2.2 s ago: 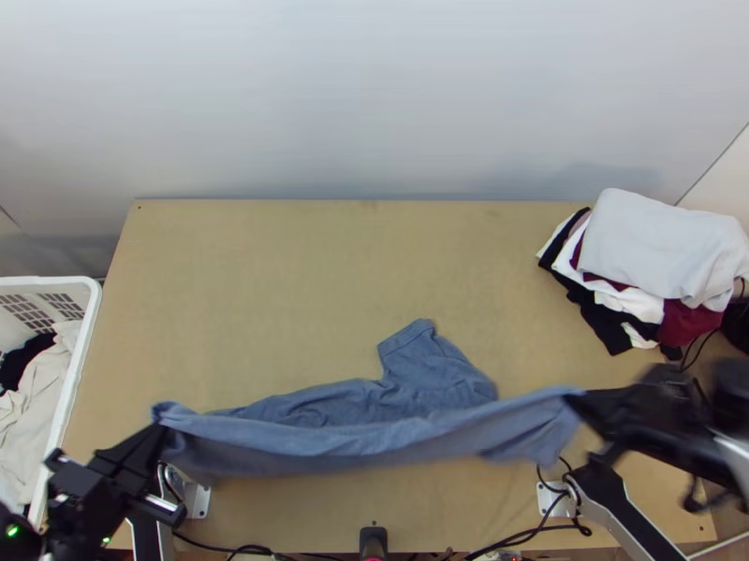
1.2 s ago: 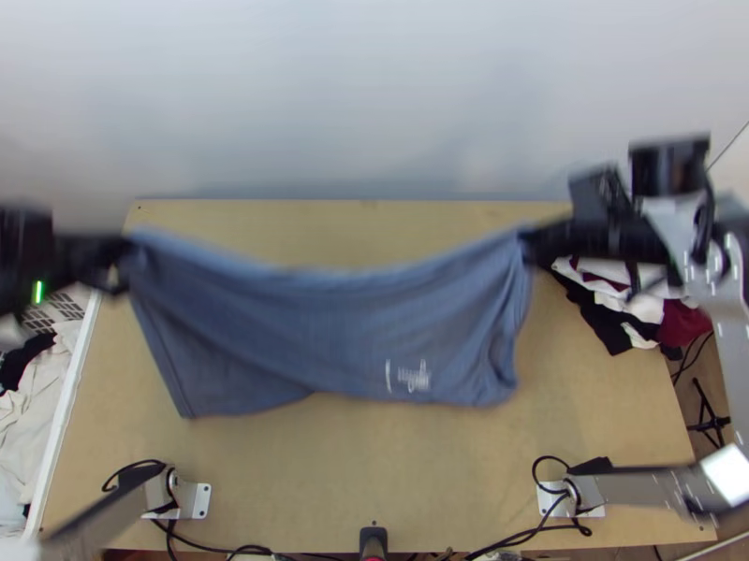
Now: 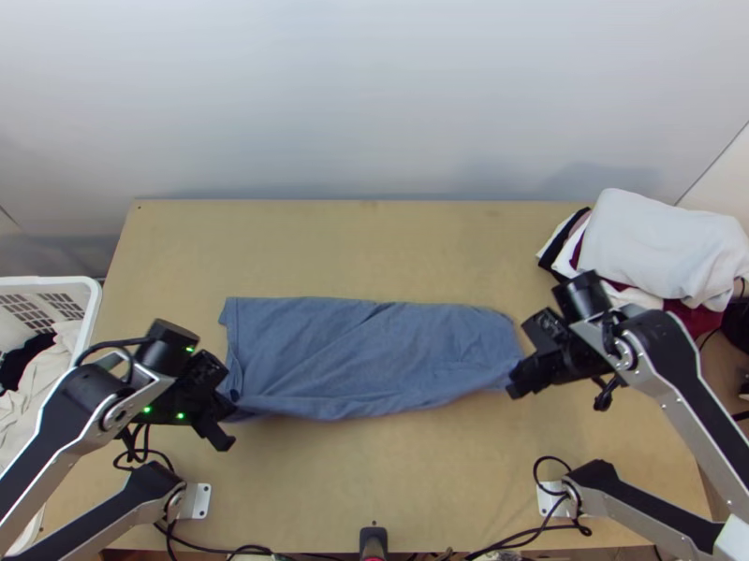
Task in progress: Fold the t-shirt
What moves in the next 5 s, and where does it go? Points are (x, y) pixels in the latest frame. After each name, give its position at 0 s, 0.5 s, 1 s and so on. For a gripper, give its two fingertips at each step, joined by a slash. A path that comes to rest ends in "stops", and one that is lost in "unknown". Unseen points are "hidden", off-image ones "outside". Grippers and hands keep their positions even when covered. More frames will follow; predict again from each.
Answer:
blue t-shirt: (365, 354) (362, 357) (359, 361) (357, 363) (359, 361) (370, 347) (392, 313) (387, 403) (365, 457) (370, 408) (373, 368)
robot's left gripper: (236, 410)/(236, 410) (233, 413)/(252, 451) (232, 406)/(238, 447) (241, 415)/(242, 450) (246, 435)/(246, 436) (226, 384)/(226, 384) (94, 276)/(94, 276) outside (72, 331)/(72, 331) (195, 286)/(195, 286) (213, 252)/(213, 252)
robot's right gripper: (508, 377)/(508, 377) (505, 398)/(505, 398) (502, 387)/(502, 387) (500, 382)/(500, 382) (500, 382)/(500, 382) (508, 370)/(508, 370) (629, 272)/(629, 272) outside (648, 315)/(648, 315) (521, 272)/(521, 272) (509, 220)/(509, 220)

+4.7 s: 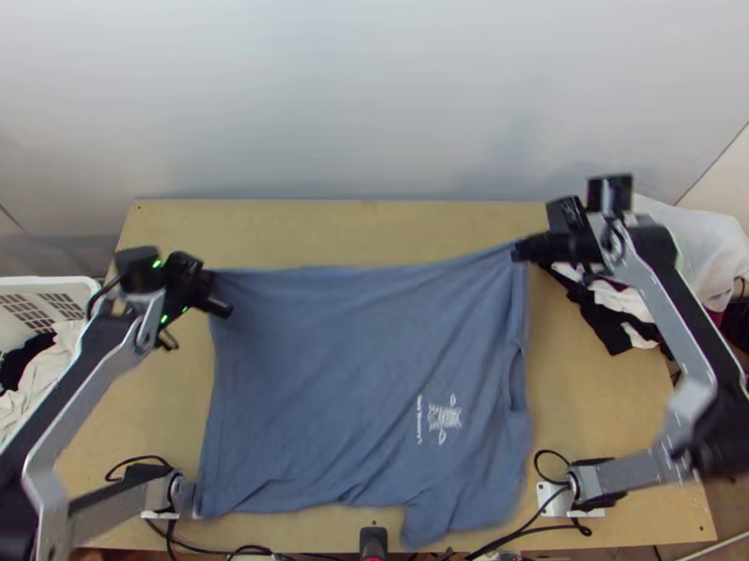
blue t-shirt: (372, 388) (374, 355) (375, 340) (377, 350) (378, 360) stops
robot's left gripper: (210, 275)/(210, 275) (216, 240)/(216, 240) (227, 249)/(227, 249) (233, 268)/(233, 268) (232, 303)/(232, 303) (225, 318)/(231, 323) (197, 303)/(232, 325) (204, 348)/(228, 384) (227, 373)/(237, 415) (239, 396)/(247, 436) (245, 413)/(246, 454)
robot's right gripper: (514, 248)/(514, 248) (504, 214)/(504, 214) (497, 229)/(497, 229) (500, 266)/(500, 266) (507, 302)/(507, 302) (501, 317)/(510, 315) (498, 321)/(533, 313) (509, 362)/(544, 347) (510, 431)/(533, 397) (504, 462)/(521, 421) (499, 464)/(511, 422)

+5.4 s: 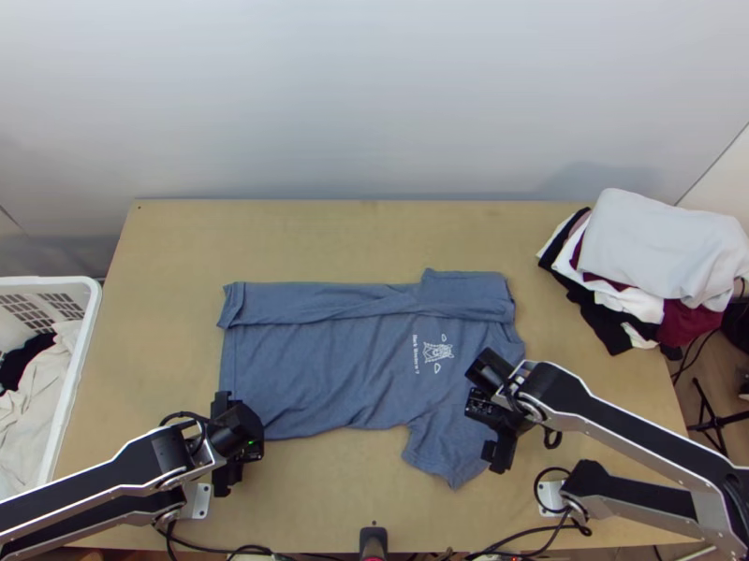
blue t-shirt: (379, 365) (379, 365) (379, 365) (379, 365) (379, 363) (378, 359) (377, 353) (374, 330) (373, 323) stops
robot's left gripper: (244, 415)/(244, 453) (242, 415)/(242, 452) (241, 416)/(241, 452) (242, 428)/(242, 442) (245, 437)/(245, 437) (242, 423)/(242, 423) (239, 388)/(239, 388) (233, 328)/(233, 328) (238, 322)/(238, 322) (237, 321)/(237, 322) (226, 300)/(244, 327)
robot's right gripper: (487, 454)/(496, 417) (485, 453)/(490, 430) (480, 459)/(483, 441) (478, 451)/(478, 451) (473, 458)/(473, 457) (480, 444)/(480, 444) (489, 402)/(489, 402) (499, 343)/(499, 343) (502, 304)/(502, 304) (490, 291)/(491, 291) (484, 291)/(500, 274)

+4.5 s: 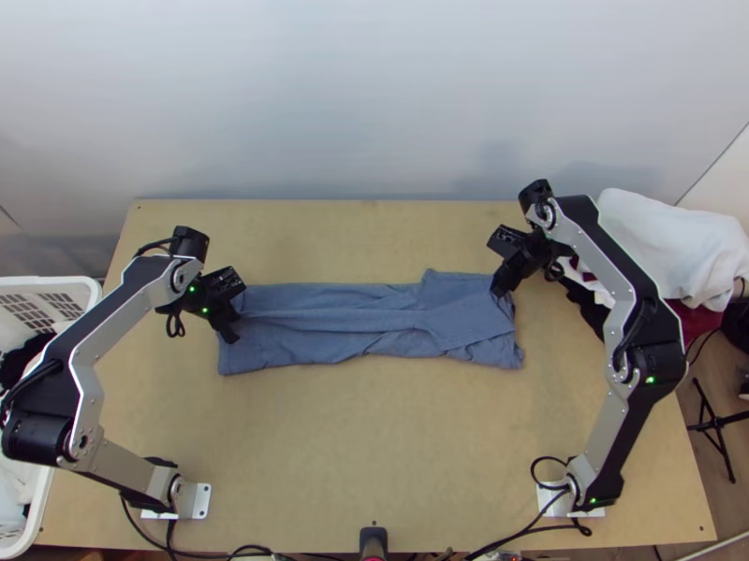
robot's left gripper: (237, 320)/(238, 322) (224, 298)/(243, 326) (187, 281)/(215, 300) (204, 320)/(228, 326) (219, 332)/(241, 331) (215, 335)/(235, 331) (214, 334)/(236, 330) (229, 334)/(250, 330) (244, 333)/(263, 328) (257, 330)/(270, 327) (266, 320)/(267, 320)
robot's right gripper: (489, 291)/(490, 290) (484, 291)/(502, 273) (496, 283)/(514, 268) (466, 297)/(466, 297) (453, 300)/(453, 300) (448, 308)/(448, 308) (448, 310)/(448, 310) (448, 314)/(448, 314) (448, 318)/(448, 318) stops

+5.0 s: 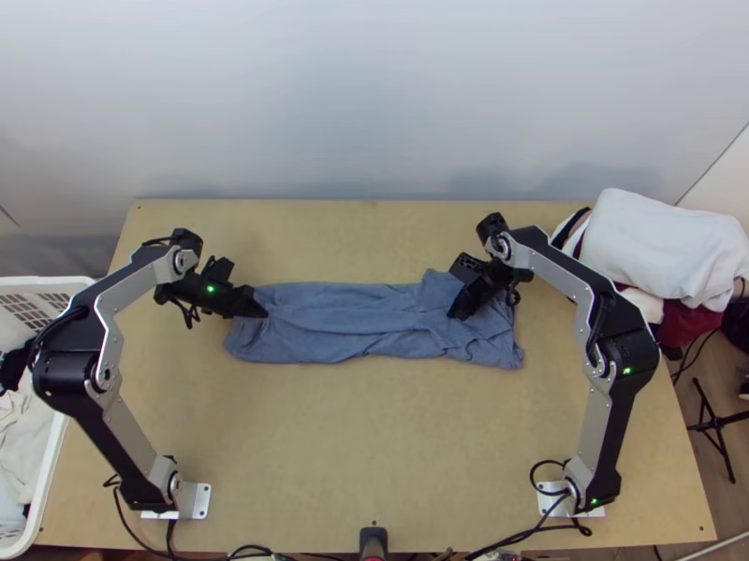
blue t-shirt: (377, 320) (390, 319) (407, 318) (427, 319) (447, 319) (455, 319) (455, 319) (455, 319) (455, 319) (460, 320) (467, 321)
robot's left gripper: (266, 320)/(267, 320) (271, 301)/(271, 300) (353, 276)/(354, 276) (462, 272)/(462, 272) (500, 308)/(501, 308) (478, 318)/(502, 317) (432, 308)/(458, 315) (399, 315)/(402, 317) (399, 317)/(399, 317) (404, 322)/(404, 322) (405, 325)/(405, 325)
robot's right gripper: (448, 322)/(448, 322) (461, 305)/(461, 305) (515, 296)/(515, 296) (547, 331)/(547, 331) (558, 336)/(558, 336) (558, 328)/(558, 328) (551, 323)/(551, 323) (499, 306)/(499, 306) (447, 309)/(447, 309) (468, 318)/(468, 318) (539, 326)/(539, 326)

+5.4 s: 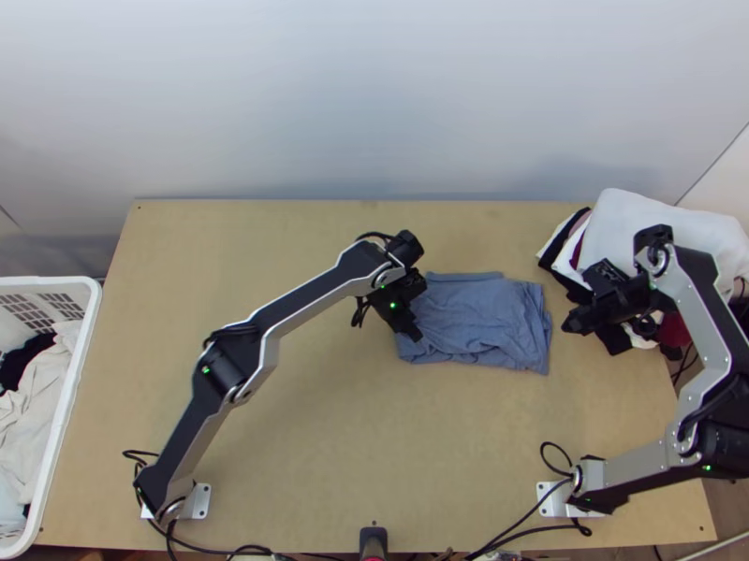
blue t-shirt: (472, 321) (472, 321) (472, 321) (472, 321) (472, 321) (472, 321) (472, 321) (469, 321) (461, 320) (442, 311) (451, 276)
robot's left gripper: (408, 335)/(408, 335) (393, 307)/(393, 307) (370, 296)/(370, 296) (363, 290)/(363, 290) (357, 291)/(357, 291) (349, 302)/(349, 302) (344, 309)/(344, 309) (336, 313)/(336, 313) (328, 320)/(328, 320) (319, 326)/(319, 326) (312, 325)/(312, 325)
robot's right gripper: (559, 330)/(577, 320) (545, 325)/(565, 324) (539, 325)/(555, 328) (540, 317)/(558, 317) (543, 320)/(567, 318) (532, 329)/(559, 329) (522, 332)/(548, 334) (500, 336)/(525, 337) (480, 334)/(500, 333) (475, 321)/(477, 321) (470, 262)/(472, 262)

